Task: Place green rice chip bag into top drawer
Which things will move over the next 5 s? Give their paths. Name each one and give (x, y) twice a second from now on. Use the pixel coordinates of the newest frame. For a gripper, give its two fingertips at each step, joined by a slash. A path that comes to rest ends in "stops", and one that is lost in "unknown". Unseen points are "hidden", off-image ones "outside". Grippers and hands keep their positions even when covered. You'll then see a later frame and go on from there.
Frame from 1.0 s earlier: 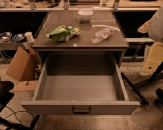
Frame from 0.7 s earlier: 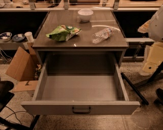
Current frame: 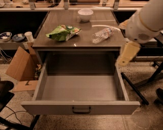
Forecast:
green rice chip bag: (63, 33) (63, 33) (63, 33) (63, 33) (63, 33) (63, 33) (64, 31) (65, 28) (64, 18) (65, 14) (70, 20)
robot gripper: (119, 64)/(119, 26) (98, 49)/(101, 11) (87, 44)/(91, 8) (81, 43)/(85, 10) (75, 42)/(79, 12) (66, 42)/(70, 18) (63, 38)/(64, 23) (63, 32)/(65, 21) (62, 23)/(65, 10) (61, 18)/(66, 3) (65, 24)/(73, 9)

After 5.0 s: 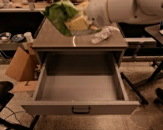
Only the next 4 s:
green rice chip bag: (70, 20) (83, 56) (88, 73) (91, 79) (91, 77) (91, 75) (89, 80) (87, 86) (87, 86)
robot gripper: (65, 24)/(73, 9) (78, 59)/(85, 47) (83, 75)/(90, 65) (86, 81)/(92, 72) (87, 79)/(92, 70) (87, 77)/(92, 68) (87, 82)/(94, 66) (90, 84)/(98, 60) (99, 77)/(107, 53)

